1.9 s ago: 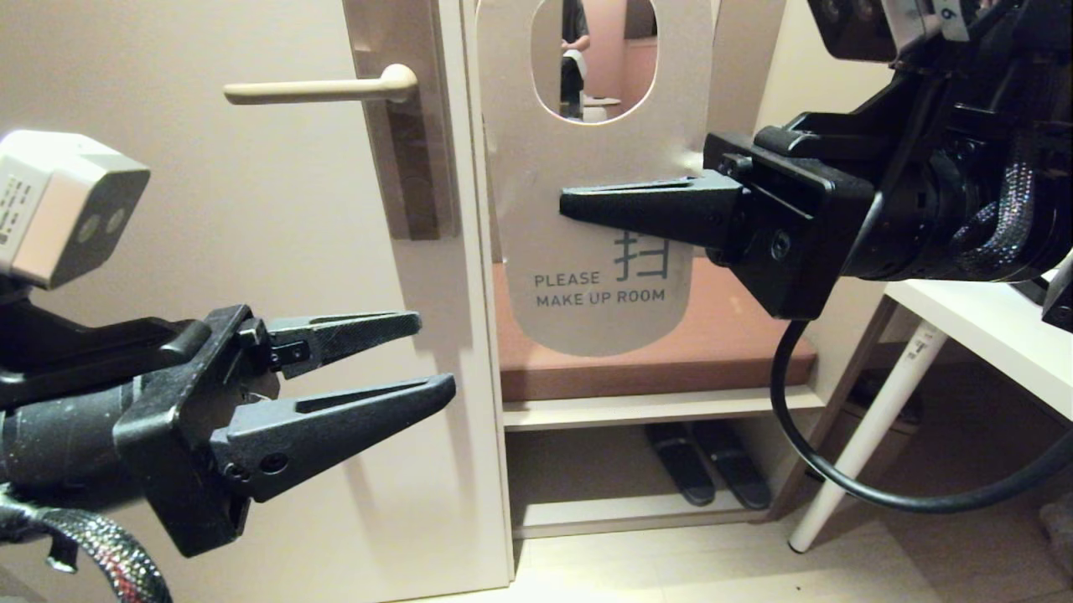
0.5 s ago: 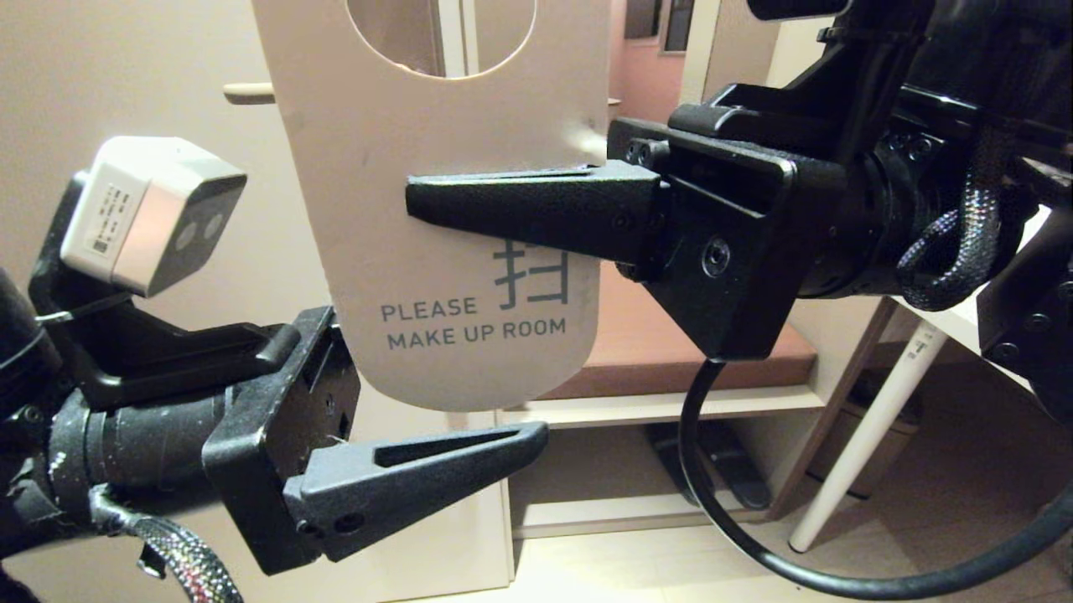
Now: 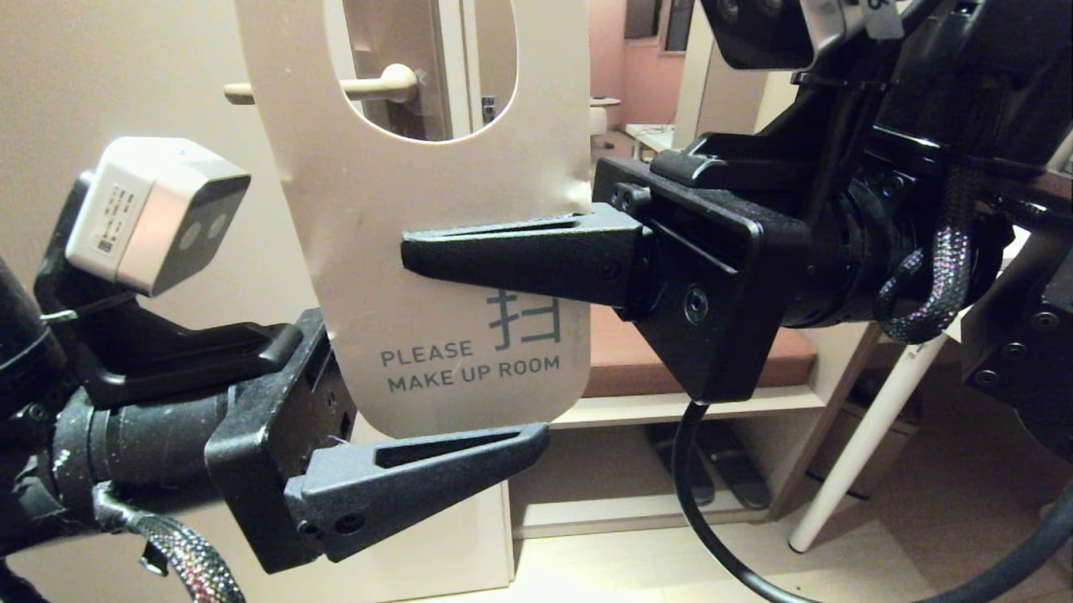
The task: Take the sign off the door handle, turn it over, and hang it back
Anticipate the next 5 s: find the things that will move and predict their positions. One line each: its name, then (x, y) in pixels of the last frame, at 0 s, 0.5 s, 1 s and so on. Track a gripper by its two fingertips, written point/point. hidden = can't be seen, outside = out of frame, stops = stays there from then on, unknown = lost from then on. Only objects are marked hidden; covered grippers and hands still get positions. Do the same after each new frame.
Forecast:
double-sided door hanger sign: (429, 201) (410, 229) (394, 250) (391, 260) (389, 270) (395, 259) (401, 248) (401, 238) (376, 263) (346, 279) (299, 284)
robot's left gripper: (492, 326)/(548, 438) (493, 324)/(550, 438) (501, 327)/(560, 450) (503, 330)/(562, 460) (502, 336)/(561, 468) (512, 363)/(537, 421) (517, 391)/(519, 395) (515, 387)/(516, 391) (498, 418)/(500, 422) (475, 427)/(476, 431) (445, 447)/(446, 451)
robot's right gripper: (385, 237)/(387, 234) (367, 276)/(369, 273) (357, 302)/(359, 298) (357, 326)/(358, 321) (359, 336)/(361, 331) (358, 333)/(360, 328) (358, 337)/(360, 332) (346, 364)/(366, 315) (327, 414)/(379, 282) (344, 427)/(409, 259) (437, 415)/(482, 239)

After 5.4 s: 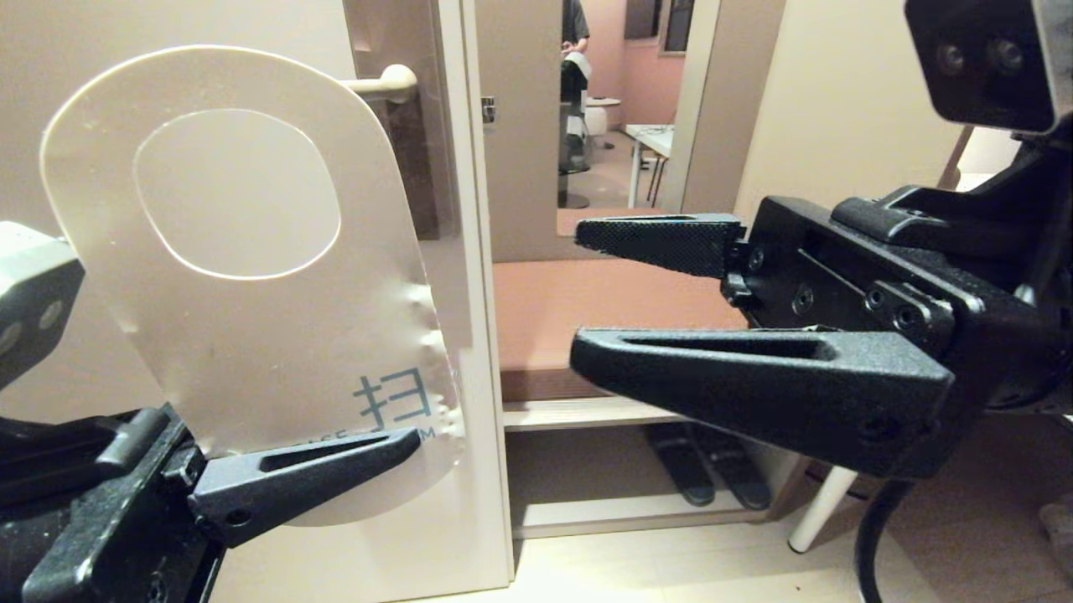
double-sided door hanger sign: (261, 288) (239, 305) (229, 325) (203, 340) (184, 348) (182, 349) (182, 340) (180, 316) (178, 291) (156, 255) (135, 218)
robot's left gripper: (413, 430)/(414, 434) (399, 444)/(399, 449) (393, 458)/(394, 462) (374, 479)/(375, 484) (364, 482)/(364, 487) (364, 483)/(364, 488) (362, 462)/(362, 467) (355, 434)/(356, 438) (322, 392)/(324, 395) (268, 349)/(270, 350) (237, 297)/(239, 298)
robot's right gripper: (560, 330)/(576, 218) (720, 260)/(727, 228) (835, 262)/(836, 262) (903, 377)/(904, 376) (975, 498)/(977, 497) (1039, 582)/(1041, 581) outside outside stops

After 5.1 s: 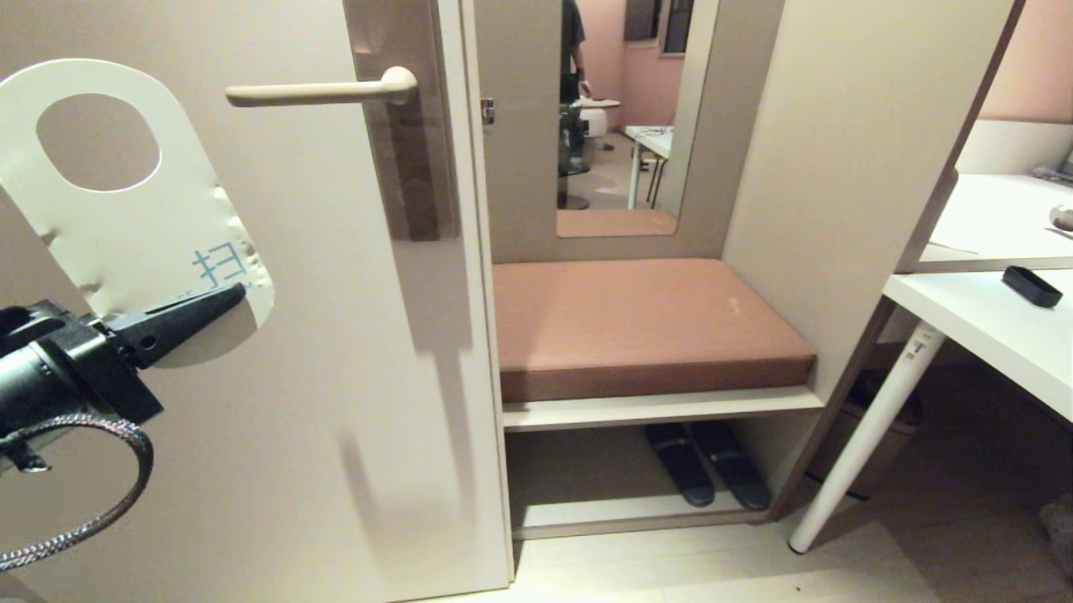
double-sided door hanger sign: (132, 213) (133, 185) (148, 167) (162, 153) (174, 151) (191, 158) (209, 160) (227, 160) (241, 151) (262, 151) (288, 149)
robot's left gripper: (234, 292)/(236, 293) (220, 259)/(222, 259) (224, 239)/(227, 239) (227, 217)/(229, 218) (233, 216)/(235, 216) (243, 221)/(245, 222) (251, 214)/(253, 214) (269, 222)/(271, 222) (280, 214)/(282, 214) (303, 215)/(305, 215) (321, 216)/(323, 217)

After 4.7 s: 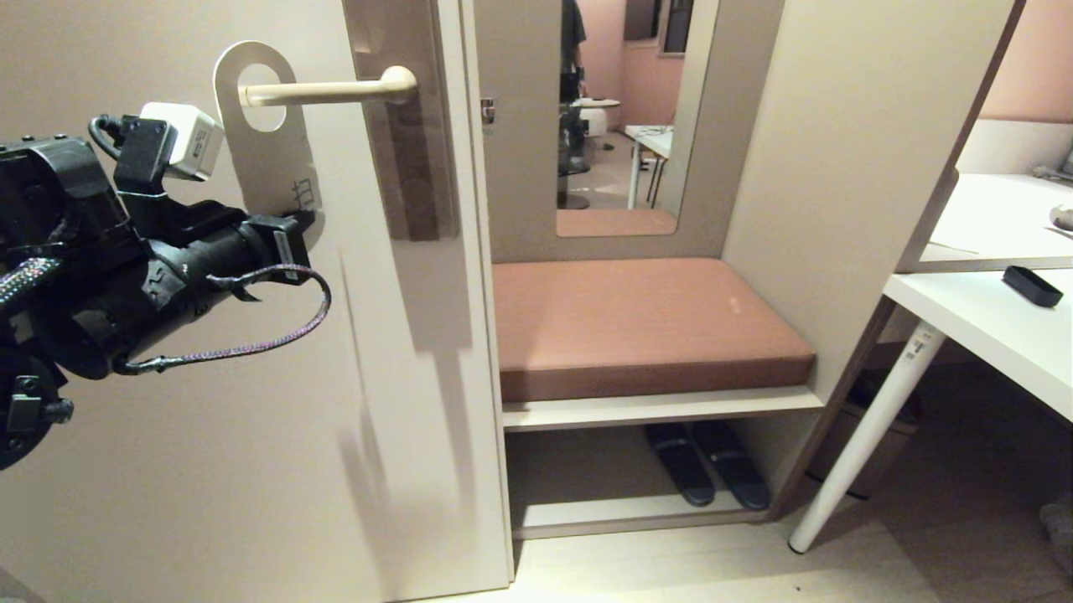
double-sided door hanger sign: (270, 152) (296, 147) (317, 149) (336, 153) (345, 153) (349, 151) (352, 151) (352, 159) (352, 167) stops
robot's left gripper: (307, 215)/(310, 216) (328, 212)/(330, 213) (365, 213)/(367, 213) (379, 218)/(381, 218) (391, 217)/(393, 218) (391, 216)/(393, 217) (383, 215)/(388, 216) (357, 212)/(413, 226) (328, 256)/(406, 278) (303, 276)/(393, 303) (302, 277)/(386, 303)

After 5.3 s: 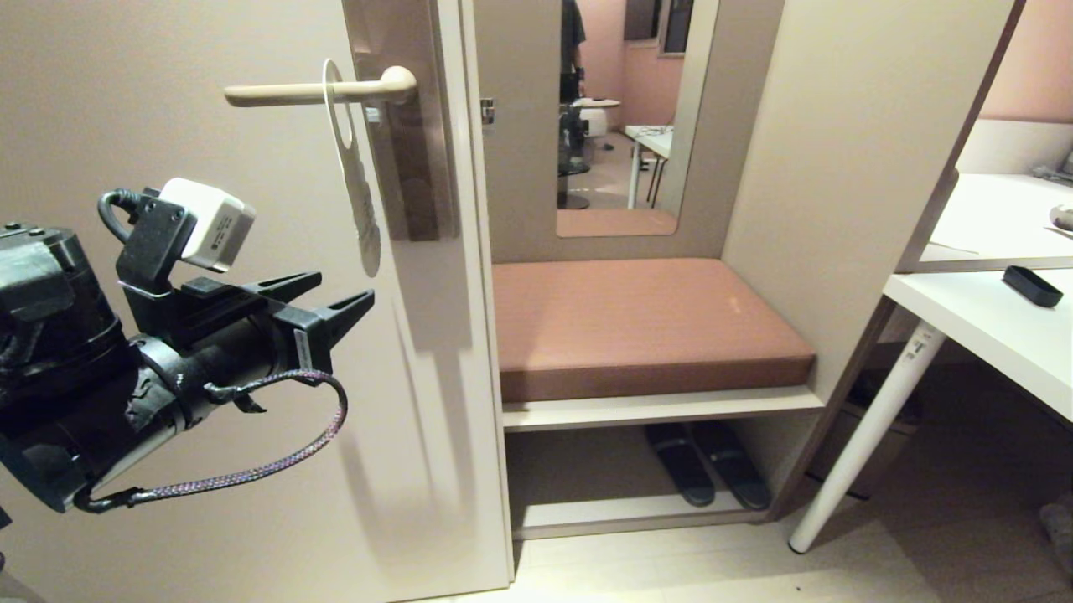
double-sided door hanger sign: (352, 168) (354, 168) (354, 168) (358, 167) (365, 167) (369, 168) (382, 165) (399, 161) stops
robot's left gripper: (316, 280)/(367, 296) (335, 293)/(337, 293) (340, 256)/(342, 257) (366, 200)/(368, 200) (371, 201)/(373, 202) (373, 190)/(376, 190) (387, 189)/(389, 190) (409, 178)/(411, 178) (415, 180)/(417, 181) (421, 186)/(423, 187) (421, 159)/(423, 160)

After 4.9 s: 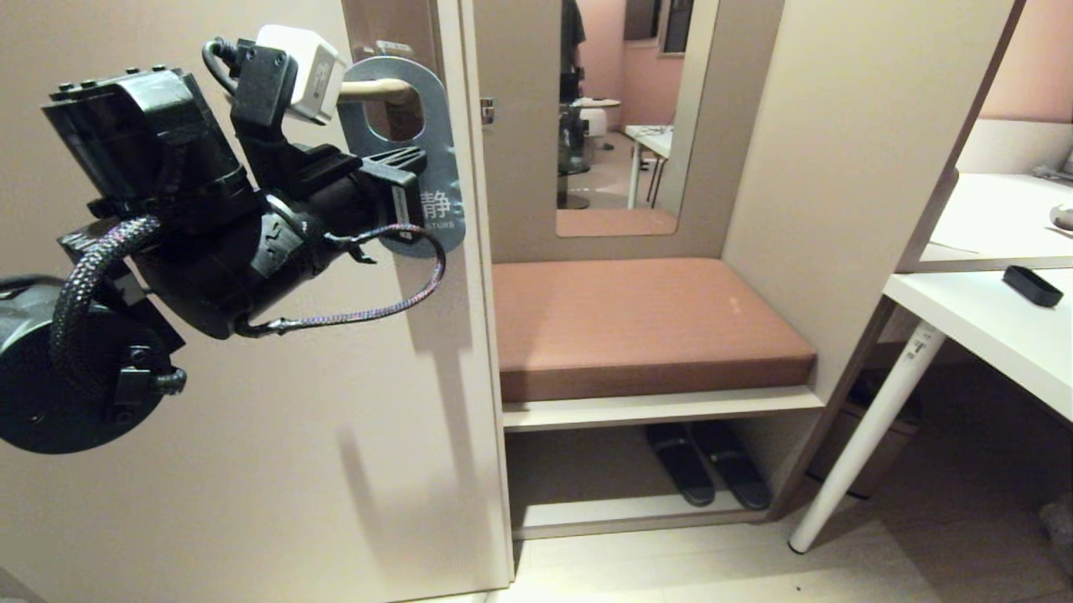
robot's left gripper: (421, 160)/(423, 160) (421, 160)/(423, 161) (408, 198)/(410, 199) (376, 252)/(378, 252) (272, 277)/(274, 278) (219, 303)/(222, 304) (202, 315)/(204, 315) (166, 343)/(169, 344) (113, 445)/(116, 445) (88, 538)/(91, 539) outside

